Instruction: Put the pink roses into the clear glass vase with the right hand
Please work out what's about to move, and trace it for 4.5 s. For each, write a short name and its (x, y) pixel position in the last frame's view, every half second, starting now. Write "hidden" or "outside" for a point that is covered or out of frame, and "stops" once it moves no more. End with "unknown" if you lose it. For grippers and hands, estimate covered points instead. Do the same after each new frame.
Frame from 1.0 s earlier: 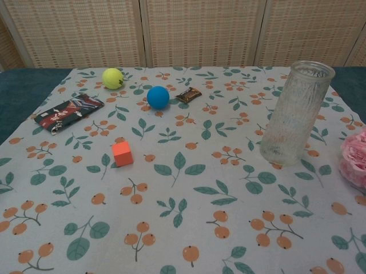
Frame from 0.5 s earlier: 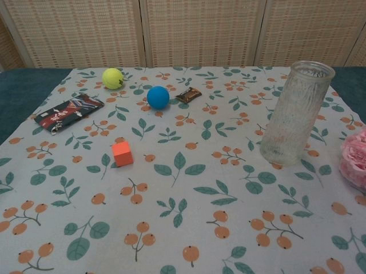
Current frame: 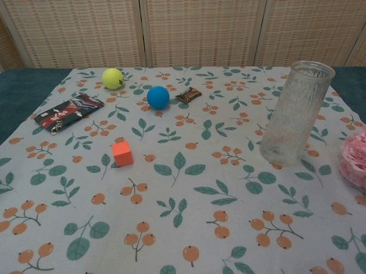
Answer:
pink rose bouquet: (355, 159) (354, 159) (353, 160) (356, 154) (361, 99) (358, 53) (334, 20) (330, 19) (334, 30) (339, 41)

